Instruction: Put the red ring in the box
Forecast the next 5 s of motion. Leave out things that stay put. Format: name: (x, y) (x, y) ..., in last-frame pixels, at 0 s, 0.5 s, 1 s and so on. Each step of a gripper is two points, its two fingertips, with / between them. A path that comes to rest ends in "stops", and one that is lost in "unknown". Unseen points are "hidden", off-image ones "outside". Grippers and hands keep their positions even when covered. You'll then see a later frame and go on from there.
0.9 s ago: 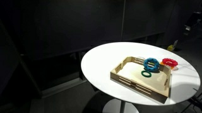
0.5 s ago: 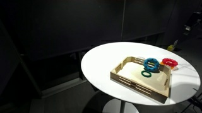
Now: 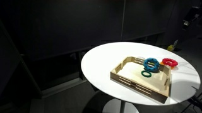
gripper: (199, 27)/(185, 30) (192, 25)/(178, 26) (188, 35)/(175, 35) (188, 36)/(174, 36) (186, 40)/(172, 40) (180, 48)/(167, 48) (177, 55)/(164, 55) (175, 58)/(162, 58) (173, 60)/(160, 60) (172, 62)/(159, 62) (167, 63)/(163, 63)

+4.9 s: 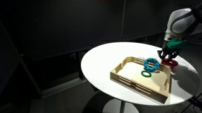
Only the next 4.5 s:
red ring: (170, 62) (170, 58) (167, 54) (163, 55) (159, 57) (156, 61) (154, 69) (151, 75) stops
gripper: (168, 63)/(162, 63) (167, 58)/(162, 58) (163, 55)/(159, 55) (159, 55)/(155, 54) (155, 57)/(151, 56) (153, 62)/(149, 63) (151, 68)/(147, 68) (155, 67)/(144, 69) (163, 62)/(151, 64) (174, 53)/(161, 55)

